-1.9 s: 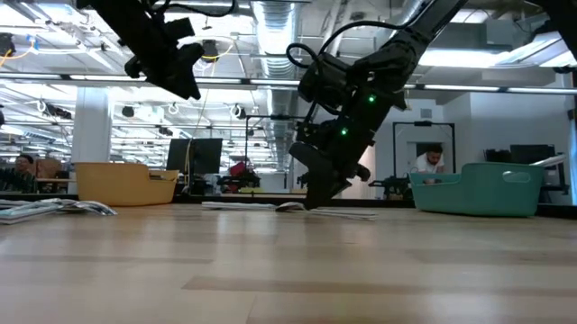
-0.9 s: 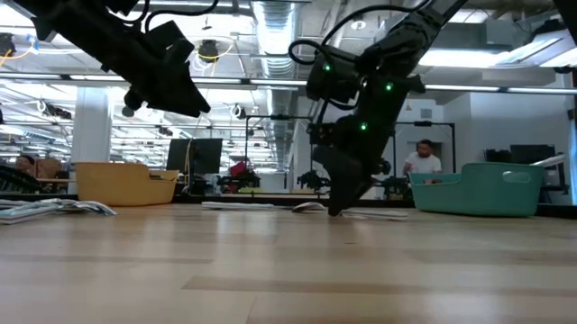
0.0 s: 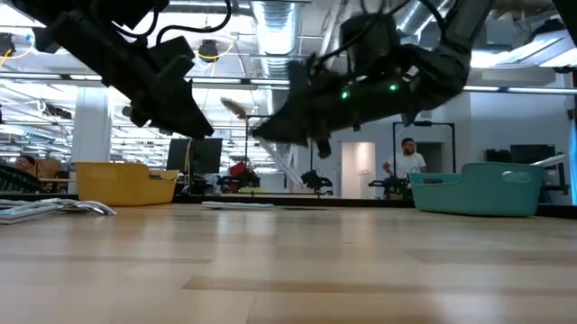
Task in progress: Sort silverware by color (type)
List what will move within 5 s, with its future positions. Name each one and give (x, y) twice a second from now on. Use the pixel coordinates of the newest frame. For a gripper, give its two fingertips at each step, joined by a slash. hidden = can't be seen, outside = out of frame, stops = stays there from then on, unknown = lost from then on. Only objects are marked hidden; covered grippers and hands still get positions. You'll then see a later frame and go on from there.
spoon with green and white handle: (262, 142) (253, 91) (253, 86) (238, 95) (217, 118) (188, 138) (124, 101) (115, 86) (184, 76) (240, 67) (292, 80)
robot's left gripper: (204, 136)/(211, 133) (232, 103)/(233, 97) (245, 65)/(240, 54) (238, 58)/(238, 58) (233, 94)/(233, 94) (216, 124)/(216, 124) (149, 103)/(150, 103) (150, 51)/(150, 51) (221, 48)/(221, 48) (256, 40)/(256, 40) (260, 51)/(260, 49)
robot's right gripper: (255, 135)/(255, 136) (245, 83)/(245, 85) (246, 74)/(245, 76) (246, 72)/(245, 73) (245, 81)/(245, 84) (249, 114)/(249, 117) (250, 125)/(250, 128) (251, 124)/(251, 127) (258, 91)/(258, 94) (242, 59)/(247, 80) (253, 89)/(253, 91)

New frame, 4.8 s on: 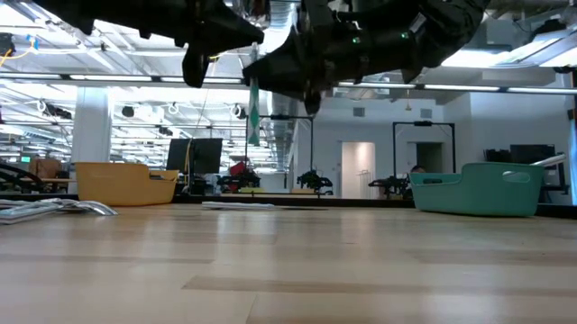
spoon with green and white handle: (254, 67) (349, 101) (444, 135) (490, 163) (507, 180) stops
knife with green and white handle: (265, 206) (265, 206) (265, 206) (265, 206) (265, 206) (265, 206) (265, 206) (265, 206) (265, 206) (276, 208) (301, 212)
knife with pale striped handle: (265, 208) (265, 208) (265, 208) (265, 208) (265, 208) (265, 208) (265, 208) (265, 208) (265, 208) (274, 211) (292, 216)
robot's left gripper: (263, 38)/(263, 38) (233, 87)/(238, 82) (211, 123)/(219, 121) (207, 130)/(216, 127) (196, 139)/(205, 138) (195, 141)/(203, 140) (189, 145)/(196, 145) (224, 166)/(231, 167) (236, 204)/(243, 207) (238, 217)/(241, 218) (278, 202)/(279, 201)
robot's right gripper: (243, 71)/(246, 82) (309, 110)/(311, 110) (447, 139)/(450, 138) (484, 160)/(489, 154) (431, 150)/(443, 143) (297, 142)/(305, 146) (279, 177)/(280, 174) (332, 150)/(335, 149) (364, 117)/(367, 122) (373, 128)/(375, 131) (353, 151)/(353, 154)

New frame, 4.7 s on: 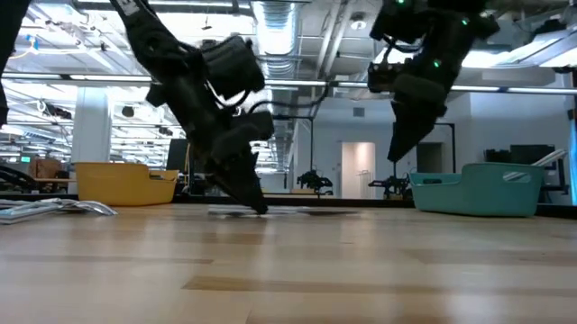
knife with green and white handle: (284, 210) (313, 214) (324, 215) (319, 211) (301, 193) (282, 175) (160, 102) (68, 11) (72, 9) hidden hidden
knife with pale striped handle: (280, 212) (299, 218) (307, 221) stops
robot's left gripper: (256, 216)/(258, 215) (280, 199)/(282, 198) (280, 196)/(285, 195) (281, 180)/(284, 184) (285, 175)/(284, 181) (291, 172)/(291, 174) (148, 128)/(148, 128) (33, 46)/(33, 45) (34, 27)/(34, 27) outside outside
robot's right gripper: (390, 159)/(392, 160) (339, 161)/(339, 163) (326, 196)/(327, 196) (333, 229)/(333, 228) (319, 180)/(319, 180) (313, 154)/(313, 156) (293, 124)/(298, 137) (297, 131)/(304, 144) outside/(263, 31) outside outside

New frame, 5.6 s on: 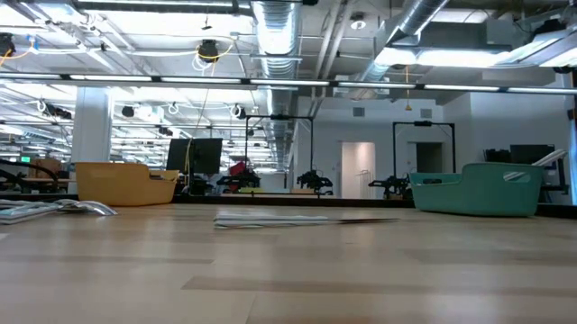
robot's left gripper: outside outside outside outside outside outside outside outside (52, 23)/(51, 18) (127, 46)/(127, 42) (222, 105)/(226, 99)
robot's right gripper: outside outside outside outside (6, 25)/(50, 72) (124, 52)/(146, 79) (121, 40)/(143, 58) outside/(144, 16) outside (316, 94)/(314, 103) (355, 206)/(346, 204)

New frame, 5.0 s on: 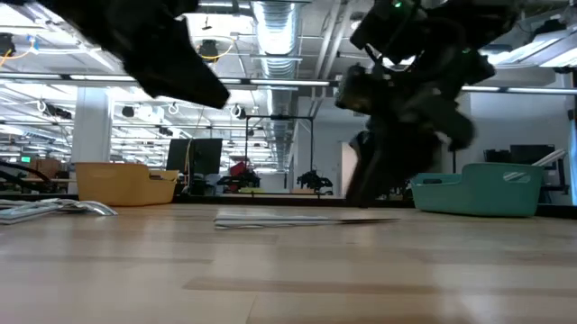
knife with pale striped handle: (307, 221) (307, 221) (307, 221) (316, 216) (289, 190) (220, 107) (116, 49) (27, 32) hidden hidden hidden
robot's left gripper: (222, 105)/(226, 99) (284, 143)/(289, 141) (309, 208)/(315, 212) (308, 231)/(308, 231) (293, 204)/(293, 204) (225, 104)/(226, 104) (131, 50)/(131, 49) outside outside (138, 3)/(138, 3) (144, 12)/(144, 13)
robot's right gripper: (355, 206)/(346, 204) (356, 140)/(354, 143) (364, 129)/(365, 133) (365, 132)/(368, 136) (375, 132)/(378, 134) (372, 128)/(377, 130) (359, 113)/(365, 118) (350, 90)/(358, 100) (274, 3)/(281, 36) outside/(203, 4) outside

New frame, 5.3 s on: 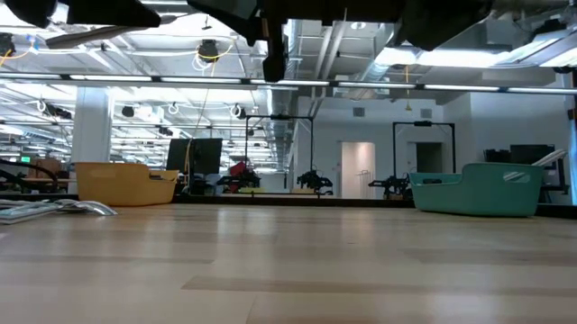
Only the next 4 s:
knife with pale striped handle: (158, 20) (158, 20) (158, 59) hidden hidden hidden hidden hidden hidden
robot's left gripper: (156, 17)/(157, 18) (157, 17)/(157, 18) (151, 41)/(150, 44) outside outside outside (115, 51)/(115, 51) (108, 142)/(106, 145) (106, 194)/(101, 198)
robot's right gripper: outside outside/(208, 26) (174, 30)/(174, 30) outside outside outside outside/(45, 28) (195, 22)/(210, 54) (244, 44)/(253, 77)

